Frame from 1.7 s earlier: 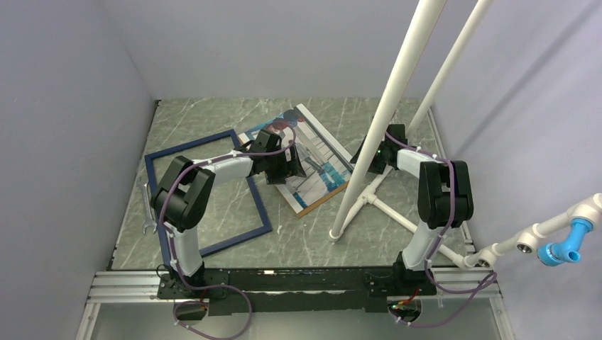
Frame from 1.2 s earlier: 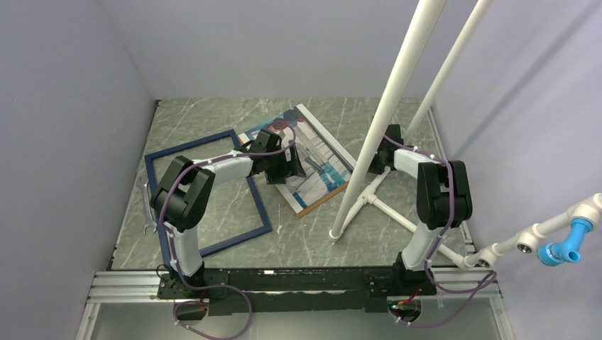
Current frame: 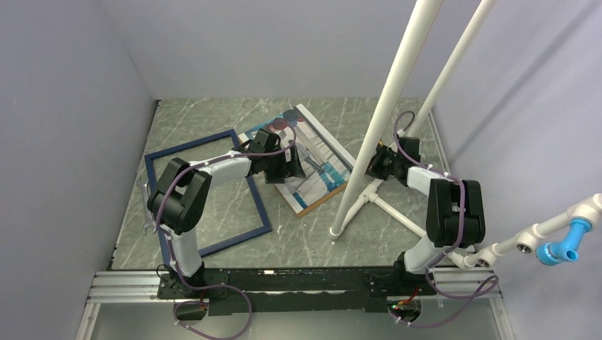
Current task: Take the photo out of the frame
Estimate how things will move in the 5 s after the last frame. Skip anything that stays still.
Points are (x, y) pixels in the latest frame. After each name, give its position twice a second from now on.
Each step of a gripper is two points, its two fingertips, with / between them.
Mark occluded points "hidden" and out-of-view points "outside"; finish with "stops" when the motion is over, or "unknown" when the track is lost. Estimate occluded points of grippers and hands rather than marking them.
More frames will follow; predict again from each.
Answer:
robot's left gripper: (285, 181)/(305, 176) (285, 180)/(305, 175) (286, 182)/(305, 176) (286, 181)/(305, 176) (286, 181)/(305, 176) (287, 181)/(305, 176) (287, 181)/(305, 176) (287, 181)/(305, 176) (287, 181)/(305, 175) (282, 176)/(302, 172) (302, 169)/(323, 175)
robot's right gripper: (360, 168)/(360, 168) (361, 167)/(369, 172) (358, 167)/(366, 169) (354, 164)/(366, 166) (354, 166)/(364, 167) (351, 163)/(361, 167) (343, 164)/(351, 171) (342, 164)/(345, 171) (344, 169)/(345, 170) (348, 169)/(348, 170) (350, 169)/(350, 170)

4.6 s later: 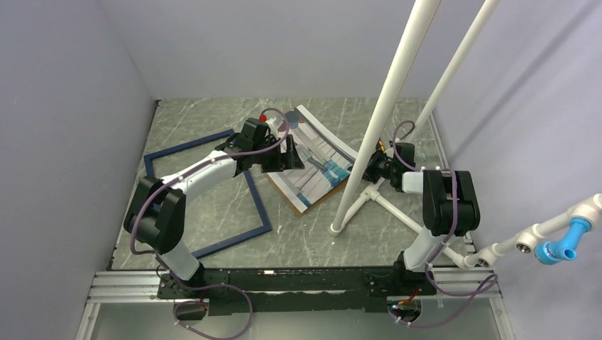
colourful photo print: (299, 156) (301, 158) (303, 159) (307, 161) (311, 164) (337, 158) (367, 141) (343, 121) (305, 107) (295, 133) (298, 149)
robot's left gripper: (284, 170)/(304, 167) (305, 173)/(326, 182) (300, 178)/(322, 189) (302, 181)/(324, 191) (304, 182)/(327, 190) (303, 183)/(326, 190) (314, 175)/(336, 179) (290, 164)/(312, 165) (253, 171)/(277, 171) (242, 187)/(265, 187) (241, 194)/(264, 193)
robot's right gripper: (349, 168)/(349, 169) (350, 170)/(350, 170) (351, 170)/(351, 171) (353, 168)/(353, 168) (355, 168)/(356, 168) (367, 150)/(367, 150) (384, 117)/(385, 117) (350, 83)/(350, 83) (312, 74)/(313, 75) (338, 137)/(338, 137) (342, 160)/(342, 160)

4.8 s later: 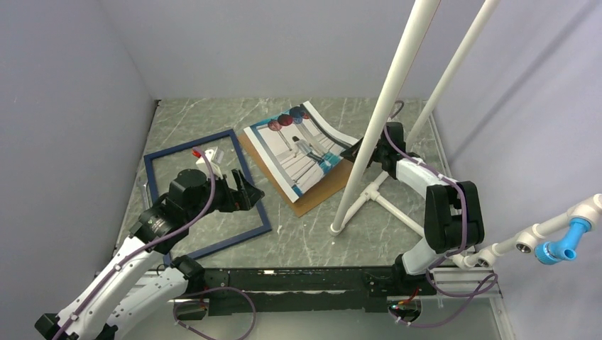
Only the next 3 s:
robot's left gripper: (240, 193)/(263, 192) (242, 196)/(264, 195) (243, 198)/(265, 197) (244, 199)/(265, 197) (242, 198)/(262, 197) (218, 182)/(238, 186) (194, 181)/(216, 188)
robot's right gripper: (341, 154)/(342, 155) (341, 163)/(342, 163) (341, 169)/(342, 169) (349, 177)/(362, 184) (362, 173)/(385, 177) (379, 170)/(406, 173) (385, 166)/(413, 171)

